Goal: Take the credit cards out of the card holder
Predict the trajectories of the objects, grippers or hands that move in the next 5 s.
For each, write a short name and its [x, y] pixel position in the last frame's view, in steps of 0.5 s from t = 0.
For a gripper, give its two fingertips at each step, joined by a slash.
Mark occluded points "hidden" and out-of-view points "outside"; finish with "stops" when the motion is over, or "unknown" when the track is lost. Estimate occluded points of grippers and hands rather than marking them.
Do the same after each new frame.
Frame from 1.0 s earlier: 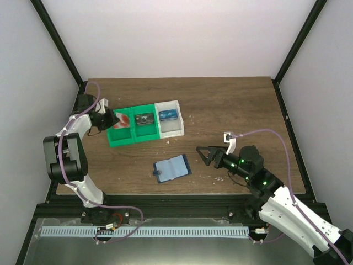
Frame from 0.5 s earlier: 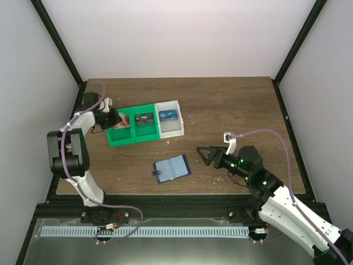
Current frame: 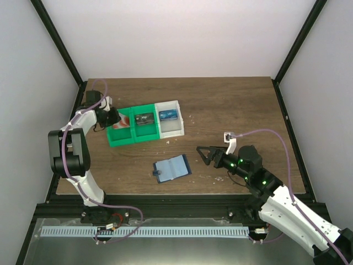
robot's left gripper: [118, 118]/[119, 118] [106, 108]/[110, 106] [125, 121]/[133, 118] [145, 151]/[151, 149] [159, 173]/[164, 171] [153, 173]/[155, 172] [154, 175]/[156, 174] [156, 173]/[158, 171] [160, 176]/[163, 173] [162, 174]/[164, 172] [159, 163]/[163, 160]
robot's right gripper: [197, 148]/[210, 147] [197, 149]/[209, 148] [194, 154]/[207, 154] [191, 159]/[198, 159] [182, 164]/[188, 164] [164, 168]/[171, 167] [158, 173]/[168, 170] [166, 173]/[171, 172] [167, 173]/[171, 172] [167, 174]/[171, 173] [170, 164]/[177, 163]

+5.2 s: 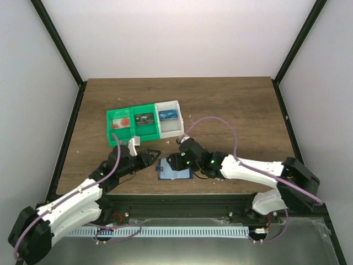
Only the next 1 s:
robot's left gripper: [154, 155]/[160, 152] [140, 139]/[154, 138] [137, 138]/[149, 141]
robot's right gripper: [167, 159]/[178, 157] [174, 150]/[192, 147] [189, 134]/[209, 133]

